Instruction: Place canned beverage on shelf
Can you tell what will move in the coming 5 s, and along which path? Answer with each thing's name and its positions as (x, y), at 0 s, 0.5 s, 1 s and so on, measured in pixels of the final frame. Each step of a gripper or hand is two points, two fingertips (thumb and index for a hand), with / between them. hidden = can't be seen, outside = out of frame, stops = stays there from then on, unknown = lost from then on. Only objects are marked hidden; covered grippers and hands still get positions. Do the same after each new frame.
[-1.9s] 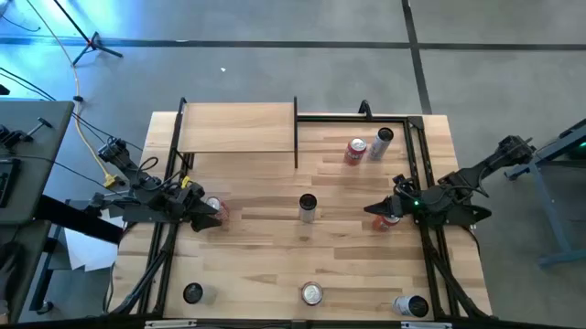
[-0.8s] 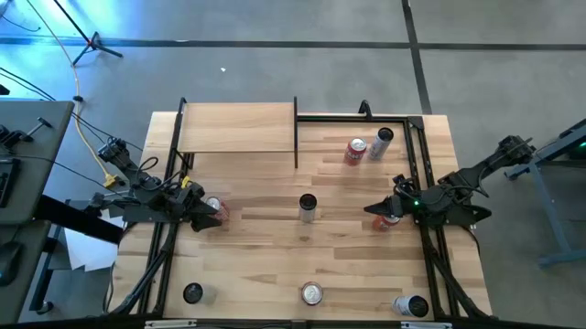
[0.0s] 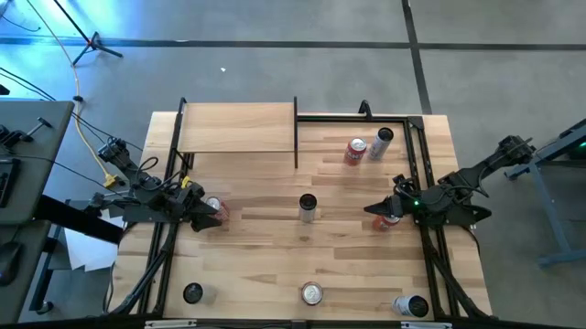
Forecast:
dark red soda can: (218, 209) (219, 207) (223, 202) stops
robot's left gripper: (222, 224)/(218, 214) (225, 217)/(220, 209) (227, 190)/(220, 176) (226, 184)/(217, 169) (227, 191)/(218, 173) (224, 197)/(216, 175) (223, 192)/(216, 170) (222, 181)/(213, 163) (223, 182)/(212, 162) (224, 183)/(215, 175) (221, 174)/(222, 183)

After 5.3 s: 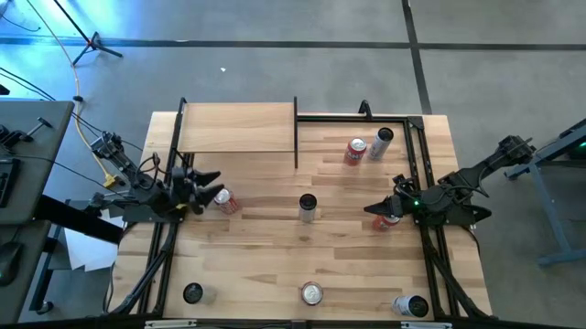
robot's left gripper: (221, 174)/(224, 185) (223, 177)/(227, 189) (221, 175)/(228, 189) (221, 179)/(234, 191) (209, 194)/(226, 195) (215, 197)/(232, 196) (215, 206)/(234, 206) (215, 215)/(234, 214) (213, 212)/(233, 211) (214, 214)/(234, 211) (219, 210)/(238, 208)

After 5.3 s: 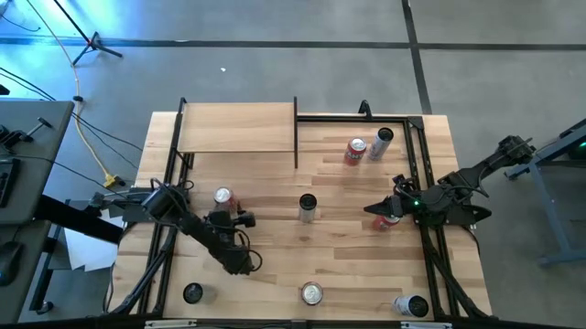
dark red soda can: (227, 201) (229, 200) (232, 198) (232, 198) (232, 198) (233, 189) (234, 176) (232, 154) (231, 135) (239, 127) (248, 121)
robot's left gripper: (219, 204)/(238, 201) (219, 194)/(238, 193) (222, 193)/(237, 193) (223, 193)/(237, 193) (223, 194)/(237, 195) (223, 186)/(238, 189) (226, 171)/(240, 175) (224, 145)/(240, 149) (218, 130)/(235, 130) (237, 120)/(253, 121) (241, 115)/(258, 115)

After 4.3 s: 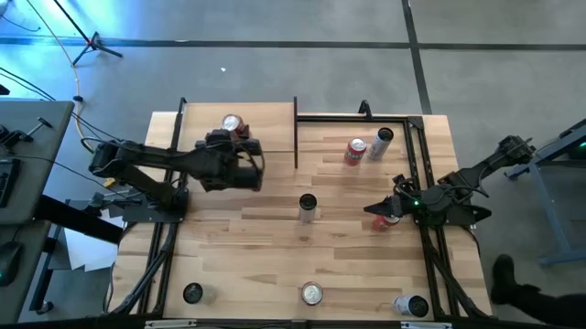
dark red soda can: (235, 129) (244, 123) (249, 118) (236, 117) (223, 115) (209, 112) (201, 109) (199, 109) stops
hand on the left: outside outside (515, 208)/(508, 219) (483, 129)/(476, 141) (459, 111)/(456, 124) (439, 68)/(436, 80) (398, 19)/(398, 29) (382, 32)/(383, 42) outside outside outside
robot's left gripper: (228, 126)/(245, 125) (241, 116)/(258, 116) (239, 114)/(255, 113) (225, 114)/(241, 112) (211, 112)/(226, 109) (196, 113)/(211, 108) (189, 110)/(203, 104) (187, 110)/(201, 103) (189, 109)/(203, 102) (186, 109)/(200, 101) (184, 111)/(200, 101)

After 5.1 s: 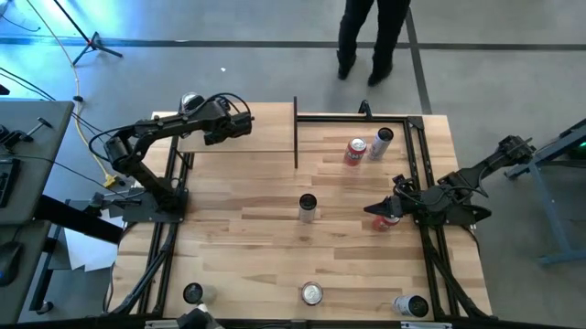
dark red soda can: (196, 108) (196, 108) (196, 109) (202, 123) (208, 137) (210, 140) (208, 137) (204, 131) (201, 123) (197, 115) (197, 109)
wooden shelf with black frame: (238, 130) (238, 130) (238, 130) (246, 141) (254, 152) (255, 154) (254, 152) (250, 147) (246, 141) (242, 134) (240, 132)
hand on the right: outside outside outside outside outside (509, 39)/(488, 39) (518, 56)/(496, 58) (525, 63)/(501, 67) (503, 54)/(480, 58) (488, 33)/(462, 37) outside
robot's left gripper: (184, 111)/(201, 101) (183, 111)/(203, 99) (191, 120)/(213, 110) (199, 158)/(223, 151) (210, 168)/(234, 159) (210, 178)/(235, 171) (209, 179)/(233, 172) (204, 174)/(227, 165) (201, 166)/(225, 158) (195, 158)/(218, 150) (193, 152)/(216, 144)

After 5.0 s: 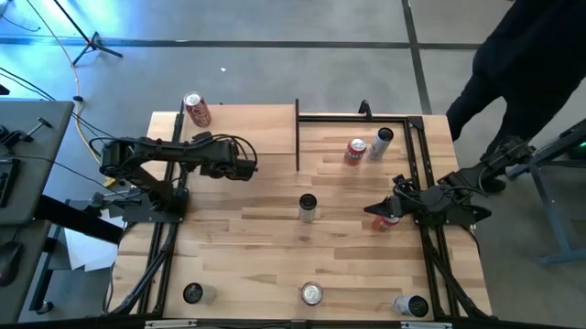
robot's left gripper: (193, 152)/(216, 144) (192, 150)/(216, 142) (192, 150)/(215, 142) (201, 165)/(225, 158) (220, 196)/(244, 198) (240, 224)/(261, 231) (252, 226)/(272, 239) (275, 212)/(295, 229) (297, 202)/(315, 221) (301, 194)/(319, 212) (303, 191)/(319, 209)

